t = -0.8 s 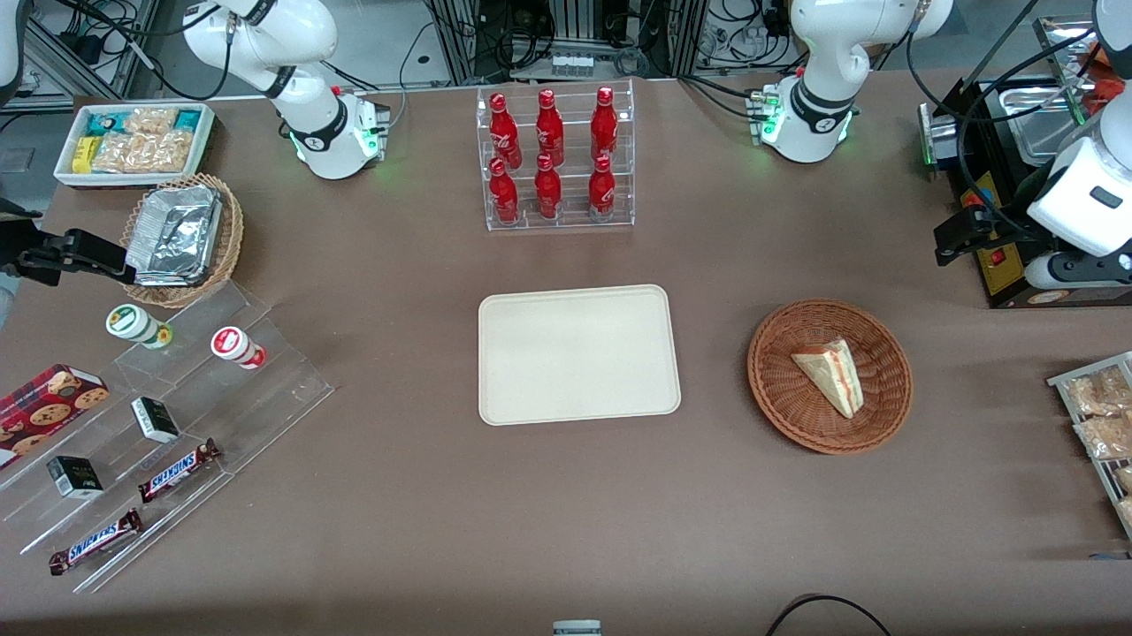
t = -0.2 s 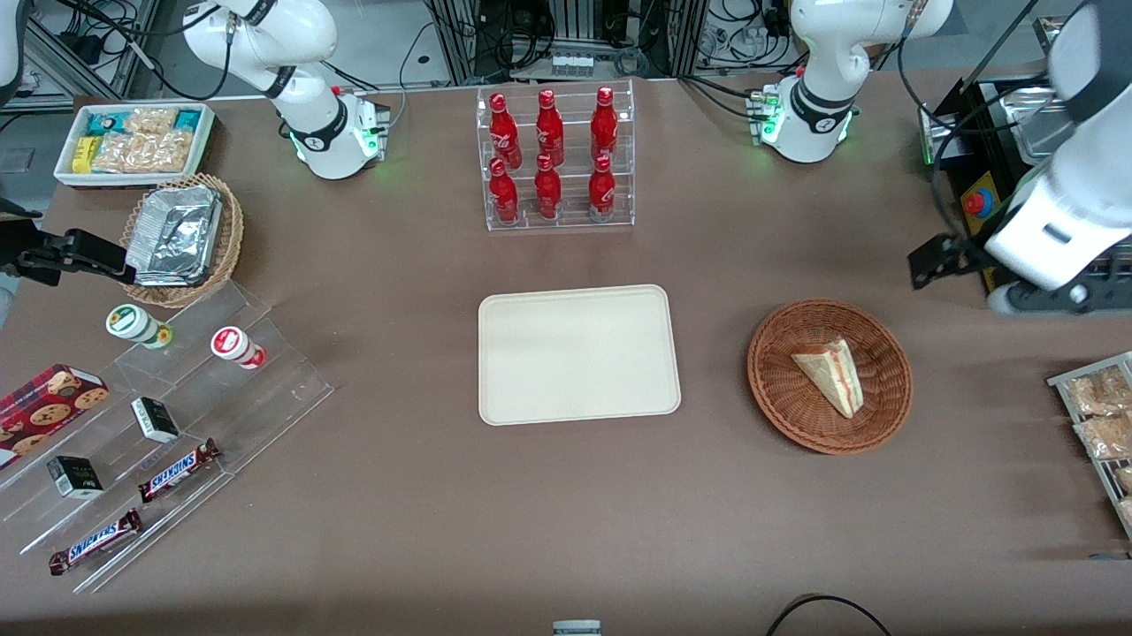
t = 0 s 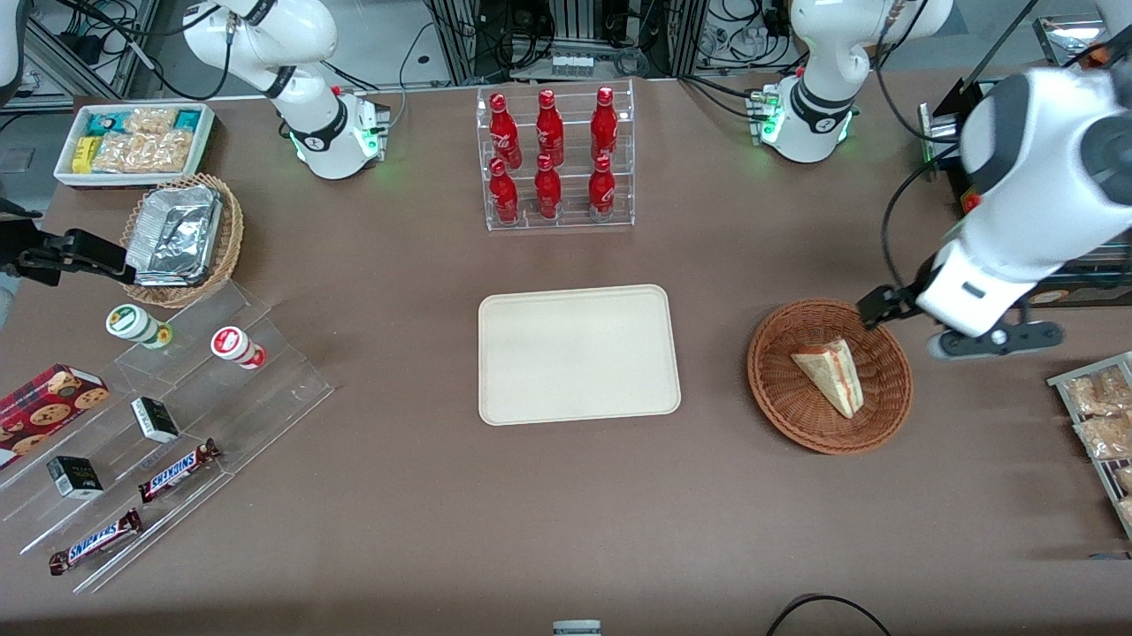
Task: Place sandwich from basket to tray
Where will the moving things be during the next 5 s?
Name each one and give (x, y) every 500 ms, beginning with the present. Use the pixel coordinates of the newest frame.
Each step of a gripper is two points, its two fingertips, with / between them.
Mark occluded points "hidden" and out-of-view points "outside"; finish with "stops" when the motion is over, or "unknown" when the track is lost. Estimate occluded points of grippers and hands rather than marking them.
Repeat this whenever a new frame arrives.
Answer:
triangular sandwich: (833, 375) (833, 375) (833, 375) (833, 375) (839, 376) (844, 359) (723, 360) (612, 362) (581, 363) stops
gripper: (868, 325)/(933, 317) (836, 356)/(883, 336) (828, 358)/(868, 336) (817, 365)/(854, 344) (829, 370)/(843, 362) (841, 338)/(850, 334) (683, 315)/(693, 313) (605, 335)/(614, 334) (572, 341)/(580, 341) (561, 344)/(589, 341) (589, 335)/(644, 320)

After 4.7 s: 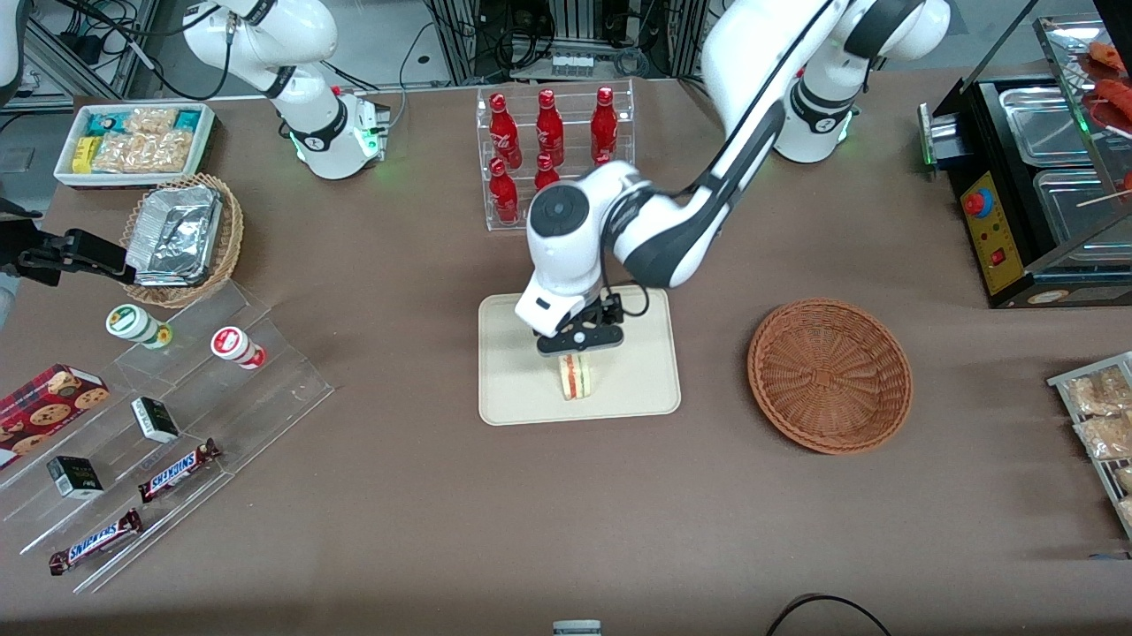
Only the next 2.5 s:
gripper: (558, 339)/(603, 332) (647, 331)/(705, 308) (767, 305)/(834, 285) (860, 274)/(935, 264) (936, 235)/(1011, 233) (922, 241)/(999, 241)

